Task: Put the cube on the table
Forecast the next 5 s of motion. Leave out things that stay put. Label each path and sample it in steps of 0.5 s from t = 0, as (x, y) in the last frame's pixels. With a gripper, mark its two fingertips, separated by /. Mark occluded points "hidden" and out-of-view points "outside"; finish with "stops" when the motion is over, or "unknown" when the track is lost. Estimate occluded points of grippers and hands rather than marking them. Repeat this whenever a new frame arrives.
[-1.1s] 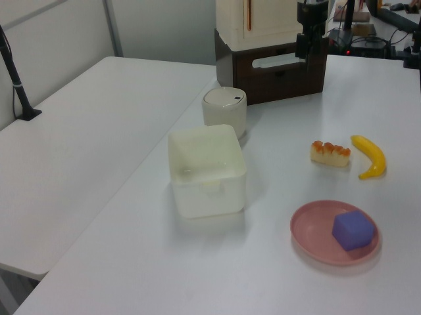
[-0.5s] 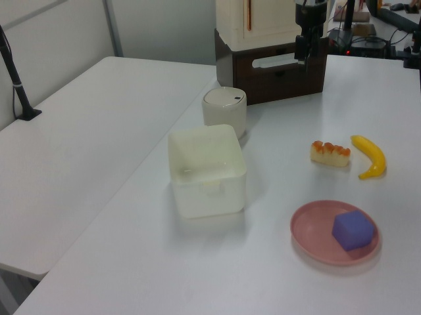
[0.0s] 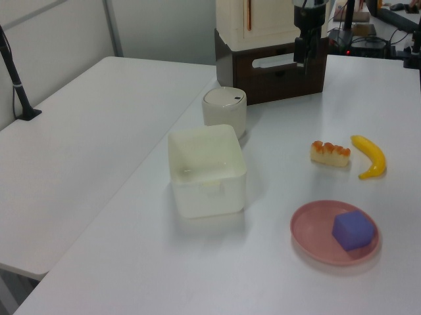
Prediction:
purple cube: (353, 230) (353, 230) (353, 230) (353, 230) (353, 230) (352, 228) (342, 205) (313, 141) (299, 106) (289, 110) (282, 117)
gripper: (312, 59)/(302, 74) (303, 82)/(300, 100) (316, 127)/(321, 149) (341, 174)/(358, 201) (346, 203)/(365, 231) (349, 218)/(363, 239) (344, 198)/(354, 214) (311, 128)/(314, 140) (303, 98)/(302, 108) (307, 80)/(301, 95) (315, 38)/(303, 52)

